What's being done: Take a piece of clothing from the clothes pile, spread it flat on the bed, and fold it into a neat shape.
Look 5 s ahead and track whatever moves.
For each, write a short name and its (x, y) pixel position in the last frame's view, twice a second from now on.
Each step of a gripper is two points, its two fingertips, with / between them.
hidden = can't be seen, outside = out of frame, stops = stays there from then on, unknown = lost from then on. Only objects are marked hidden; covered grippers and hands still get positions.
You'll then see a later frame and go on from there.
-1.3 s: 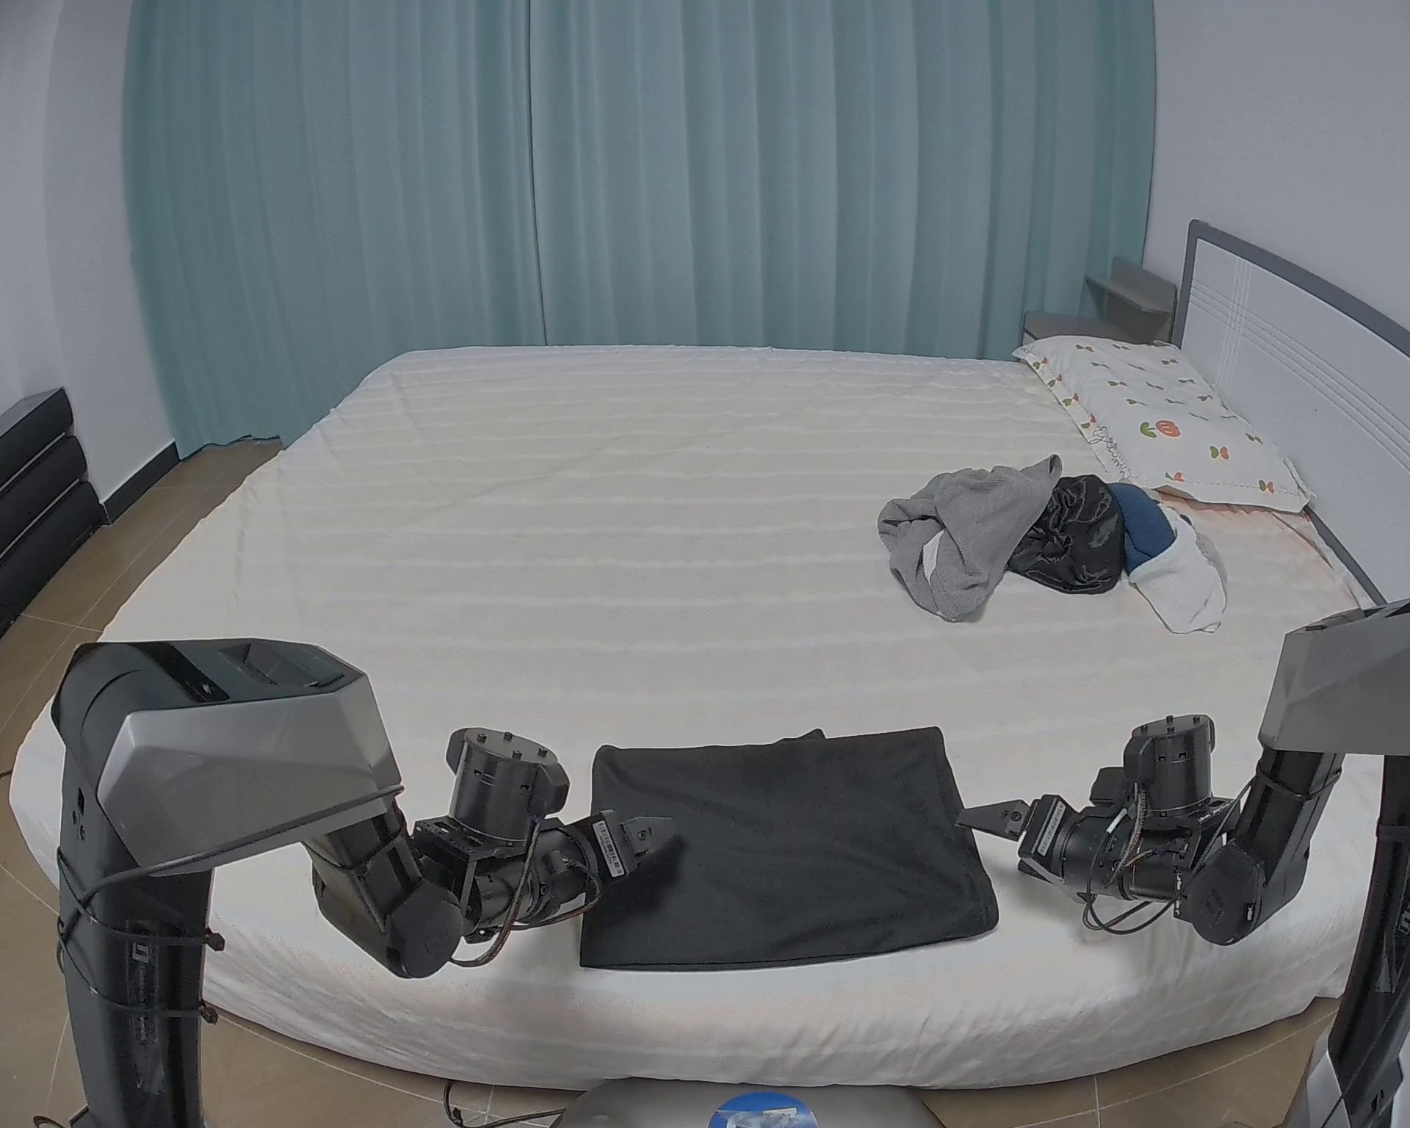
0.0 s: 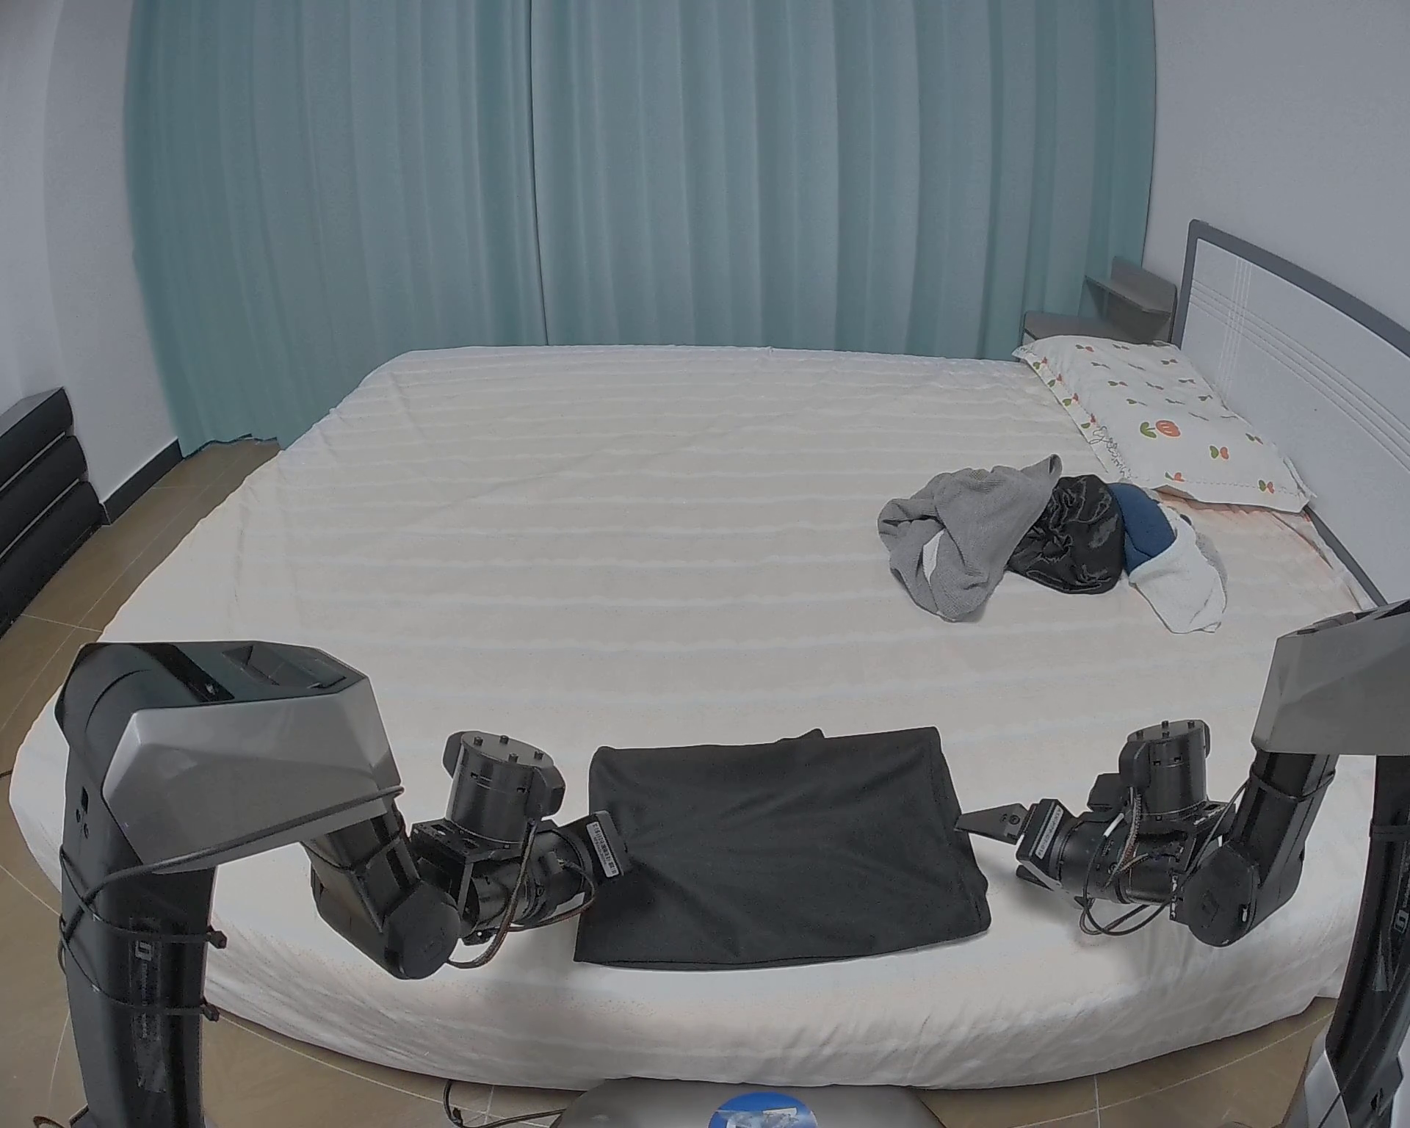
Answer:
folded black garment: (780, 850) (780, 850) (774, 852) (769, 853) (764, 857) (760, 861) stops
robot's left gripper: (611, 849)/(617, 846) (606, 843)/(612, 840) (595, 838)/(601, 835) (584, 838)/(590, 835) (570, 834)/(576, 831) (567, 840)/(573, 836) (570, 853)/(576, 850) (537, 876)/(615, 824) (494, 861)/(567, 802) (420, 872)/(488, 803) (334, 828)/(395, 747)
robot's right gripper: (962, 819)/(1019, 867) (962, 820)/(1019, 868) (962, 821)/(1019, 868) (962, 822)/(1019, 870) (962, 820)/(1019, 869) (964, 808)/(1018, 859) (964, 809)/(1018, 860) (964, 810)/(1019, 861) (959, 816)/(1014, 866) (925, 822)/(984, 868) (958, 840)/(1020, 881)

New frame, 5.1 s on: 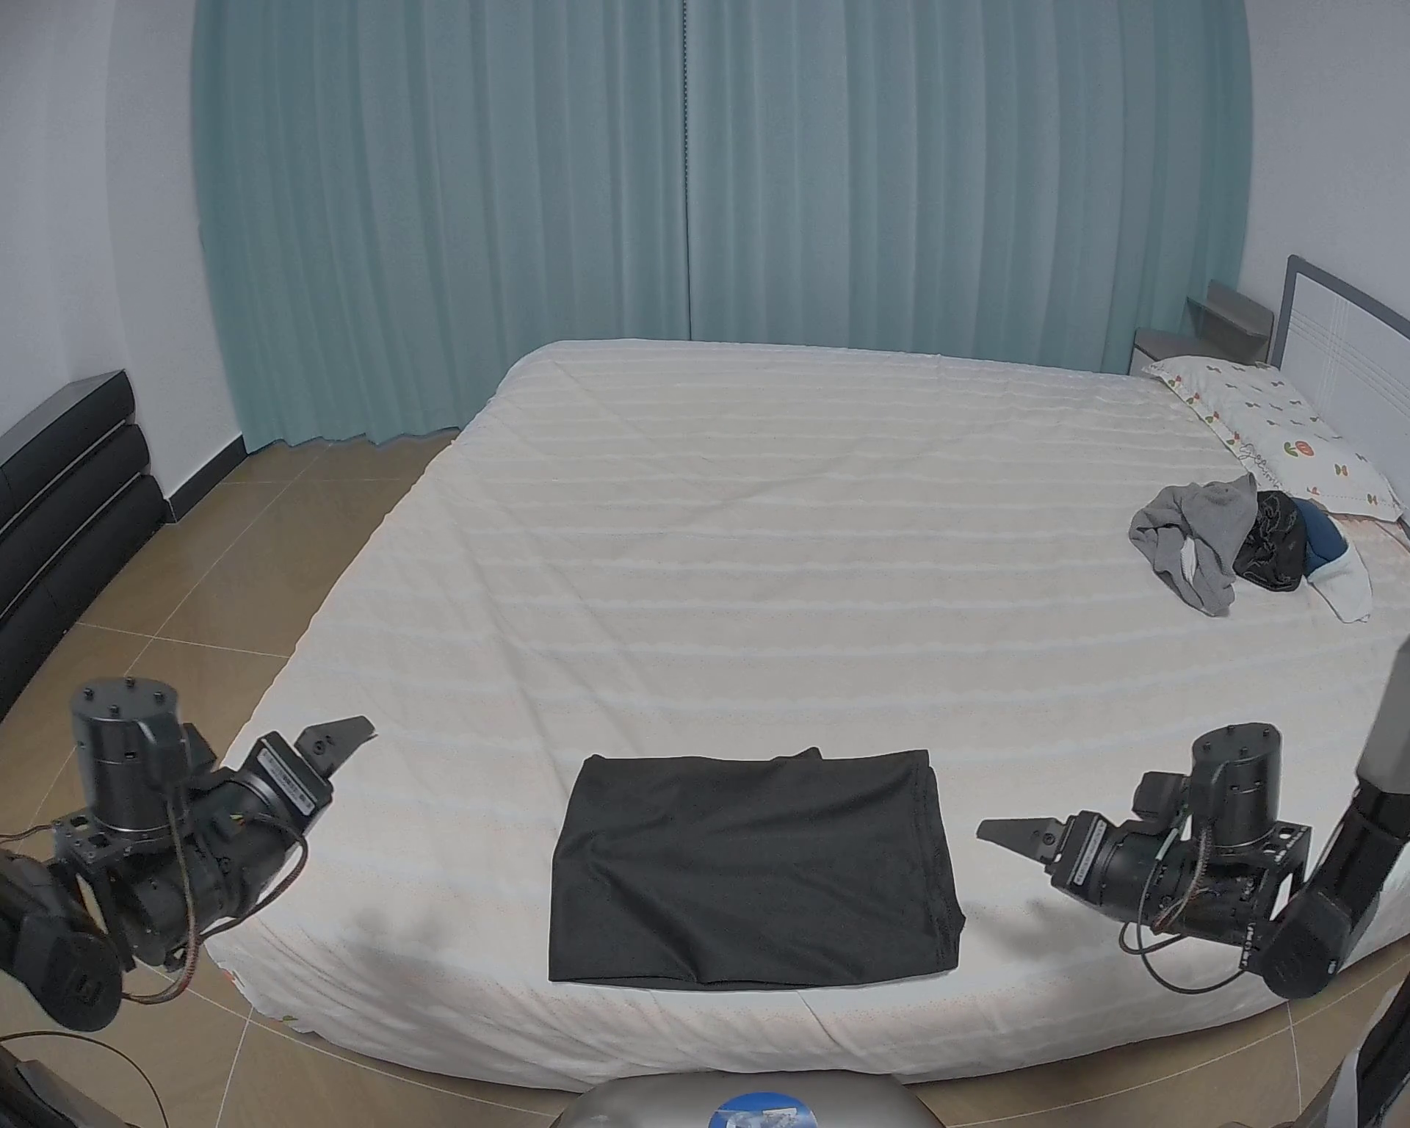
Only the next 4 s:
robot's left gripper: (305, 815)/(367, 734) (146, 767)/(218, 705) (44, 786)/(113, 744) outside/(33, 826) outside outside (14, 920)/(97, 939) (28, 923)/(113, 950) (51, 935)/(145, 976)
robot's right gripper: (981, 827)/(1046, 867) (1141, 746)/(1207, 769) (1240, 795)/(1300, 789) (1320, 864)/(1377, 842) (1363, 915)/outside (1377, 898)/outside (1343, 929)/outside (1321, 952)/(1396, 905) (1320, 953)/(1395, 899)

